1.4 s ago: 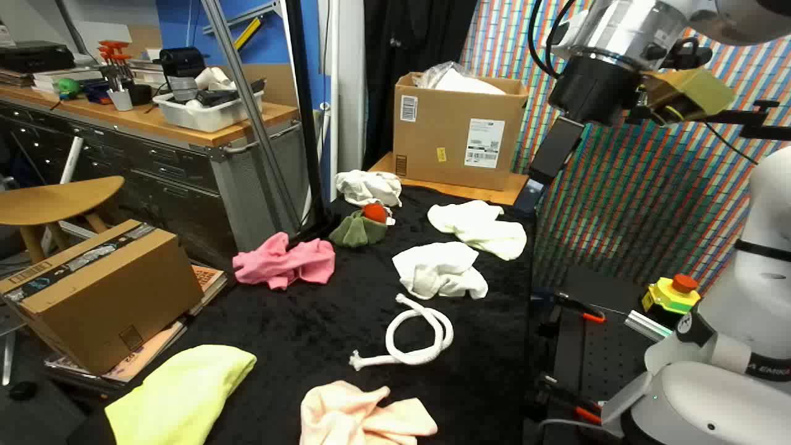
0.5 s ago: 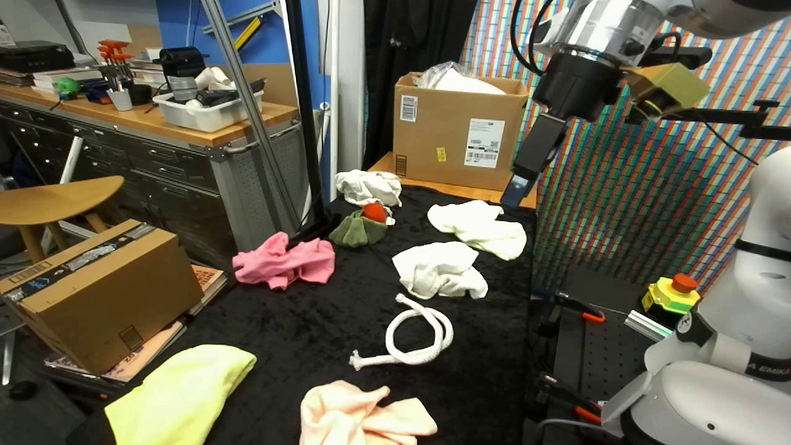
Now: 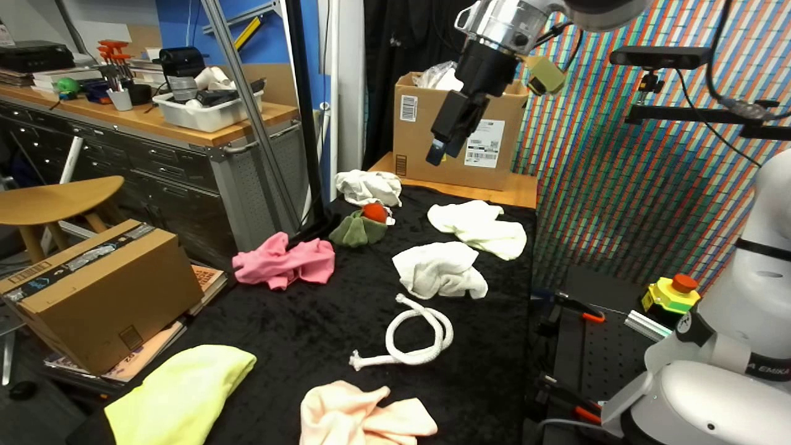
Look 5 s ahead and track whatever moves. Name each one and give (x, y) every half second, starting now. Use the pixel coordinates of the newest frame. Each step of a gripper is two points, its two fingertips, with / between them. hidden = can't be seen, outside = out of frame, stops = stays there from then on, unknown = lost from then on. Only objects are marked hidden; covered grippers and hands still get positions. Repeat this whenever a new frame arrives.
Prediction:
gripper: (450, 156)/(432, 163) (395, 147)/(371, 153) (378, 150)/(353, 156) (381, 158)/(358, 163) (385, 166)/(366, 174) (384, 172)/(367, 182) (381, 180)/(365, 191) (383, 185)/(370, 194) (376, 190)/(373, 192) (369, 196)/(368, 196) (369, 170)/(369, 170)

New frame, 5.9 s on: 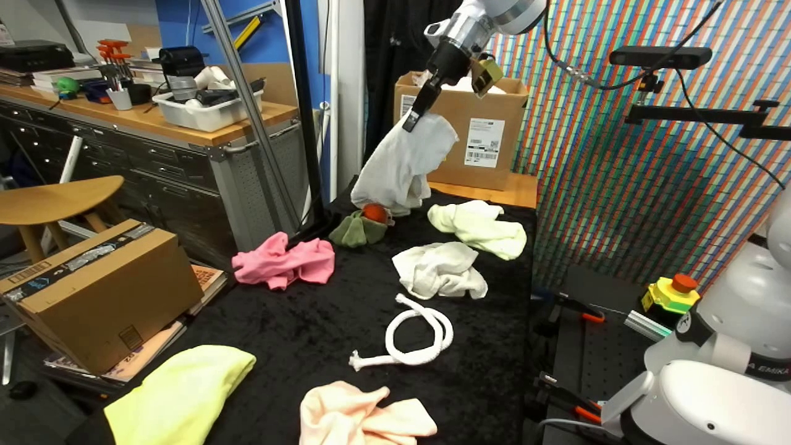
white towel: (402, 164) (441, 148) (490, 126) (490, 148) (468, 187) (460, 212) (461, 226) (460, 225) (461, 228) stops
gripper: (406, 131)/(406, 131) (450, 86)/(450, 85) (508, 18)/(509, 17) (494, 66)/(493, 66) (475, 137)/(475, 137) (481, 182)/(481, 182) (486, 210)/(486, 211) (484, 195)/(473, 205) (462, 163)/(445, 179) (402, 181)/(388, 202) (350, 208)/(334, 230)

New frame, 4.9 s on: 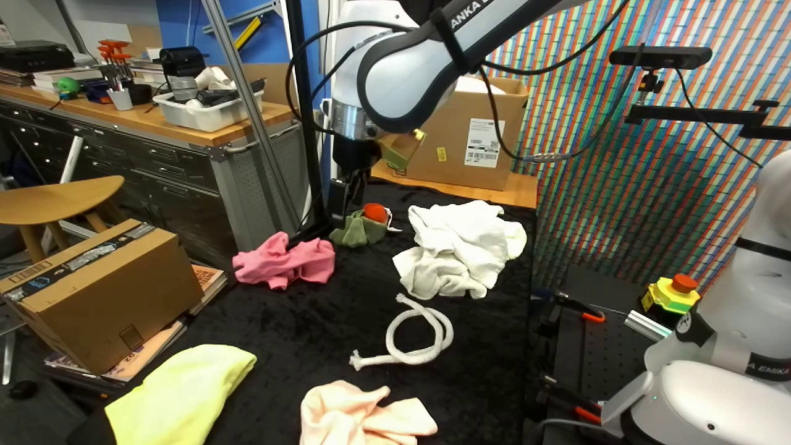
pink cloth: (284, 262) (284, 262) (284, 262) (284, 262) (284, 262) (284, 262) (286, 262) (287, 257) (288, 231) (326, 207) (379, 207)
gripper: (356, 205)/(340, 227) (321, 221)/(302, 243) (297, 240)/(277, 263) (280, 252)/(260, 276) (281, 251)/(262, 275) (281, 256)/(267, 273) (281, 266)/(279, 269) (283, 254)/(282, 255) (285, 210)/(284, 211) (325, 182)/(325, 183) (391, 184)/(390, 185)

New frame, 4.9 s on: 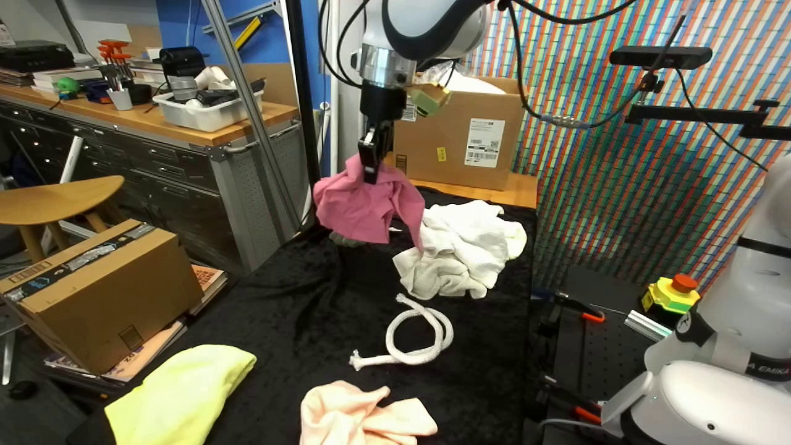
pink cloth: (368, 203) (409, 219) (446, 232) stops
gripper: (371, 181)/(371, 182) (441, 200)/(441, 201) (455, 218)/(454, 219) (469, 228)/(468, 228) (468, 219)/(456, 223) (472, 171)/(443, 183) (446, 167)/(418, 183) (435, 208)/(409, 229) (443, 244)/(429, 273) (459, 283)/(457, 319) (457, 313)/(464, 356)

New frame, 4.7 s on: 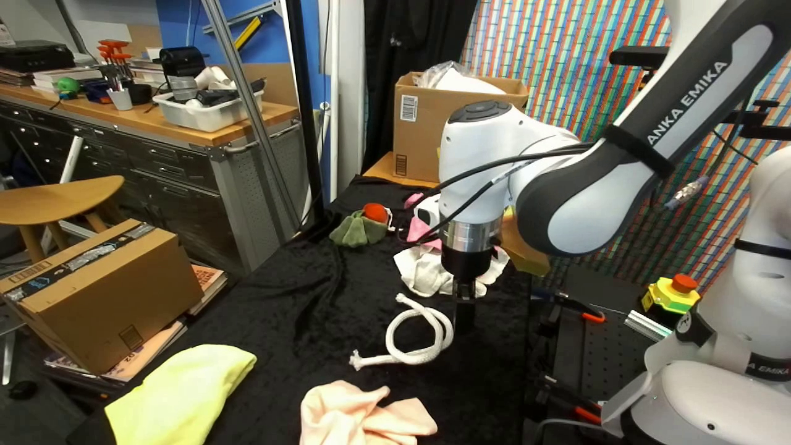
gripper: (460, 294)/(461, 332) (456, 322)/(465, 368) (444, 330)/(458, 379) (432, 328)/(445, 378) (424, 338)/(437, 390) (415, 337)/(426, 388) (413, 328)/(422, 377) (410, 315)/(419, 361) (410, 310)/(418, 355) (413, 312)/(421, 357) (409, 321)/(414, 348)

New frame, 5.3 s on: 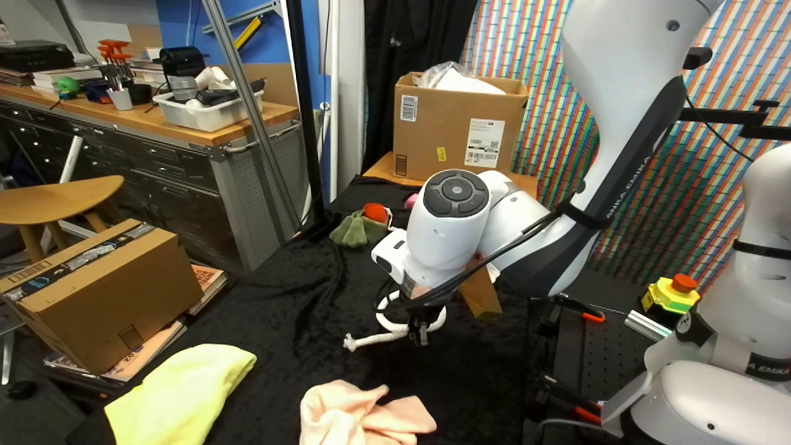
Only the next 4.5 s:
white rope: (403, 319) (404, 312) (405, 299) (407, 267) (426, 238) (446, 218) (458, 222) (460, 231) stops
gripper: (409, 327)/(410, 335) (411, 323)/(411, 326) (411, 308)/(411, 310) (412, 263)/(412, 265) (435, 223)/(434, 225) (458, 202)/(457, 204) (473, 207)/(472, 209) (467, 227)/(466, 229) (465, 217)/(456, 228) (463, 186)/(443, 211)

